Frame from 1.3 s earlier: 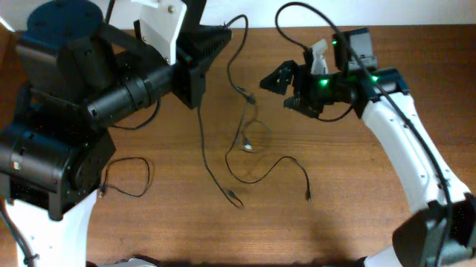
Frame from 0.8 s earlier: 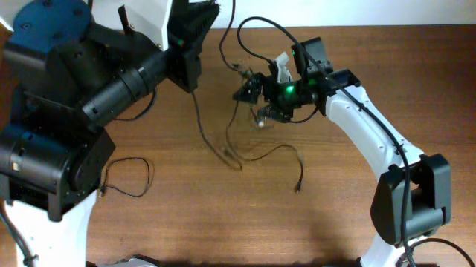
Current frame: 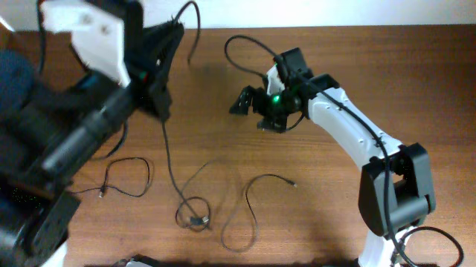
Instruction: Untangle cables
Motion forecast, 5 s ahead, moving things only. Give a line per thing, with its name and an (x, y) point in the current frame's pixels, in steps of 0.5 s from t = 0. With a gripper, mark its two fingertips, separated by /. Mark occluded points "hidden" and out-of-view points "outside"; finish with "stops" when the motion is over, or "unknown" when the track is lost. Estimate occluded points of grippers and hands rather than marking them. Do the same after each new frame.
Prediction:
long black cable: (181, 115) (135, 97) (104, 93) (103, 118) (103, 125) stops
thin black USB cable with coiled end: (230, 206) (225, 209) (223, 210) (223, 210) (223, 210) (223, 210) (223, 210) (225, 210) (201, 130) (131, 30) (124, 64)
robot's left gripper: (178, 29)/(178, 29) outside outside (60, 73)/(94, 59) (69, 68)/(120, 58) (186, 158)/(223, 158) (216, 211)/(235, 215) (225, 213)/(227, 213) (217, 56)/(217, 56) (126, 24)/(126, 24) (107, 61)/(142, 54)
robot's right gripper: (232, 109)/(257, 123) (280, 102)/(302, 118) (283, 107)/(307, 122) (278, 111)/(303, 124) (316, 100)/(342, 116) (336, 99)/(364, 116) stops

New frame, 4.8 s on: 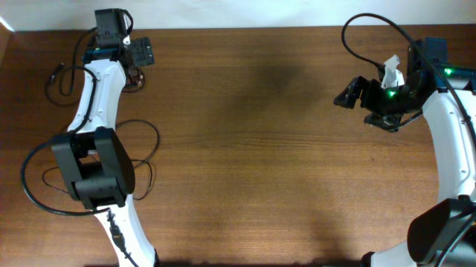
thin black USB cable with coiled end: (119, 63) (134, 65) (140, 65) stops
robot's left gripper: (113, 58)/(145, 51) (60, 29)/(111, 18) (53, 47)/(109, 37) (54, 47)/(109, 37) (54, 47)/(109, 37) (54, 47)/(109, 37) (54, 47)/(109, 37) (79, 107)/(129, 99) (127, 156)/(167, 154) (131, 163)/(170, 162) (132, 163)/(170, 162)
robot's right gripper: (336, 101)/(364, 119) (337, 106)/(366, 122) (354, 132)/(395, 136) (357, 114)/(401, 109) (348, 156)/(389, 150) (338, 163)/(375, 158) stops

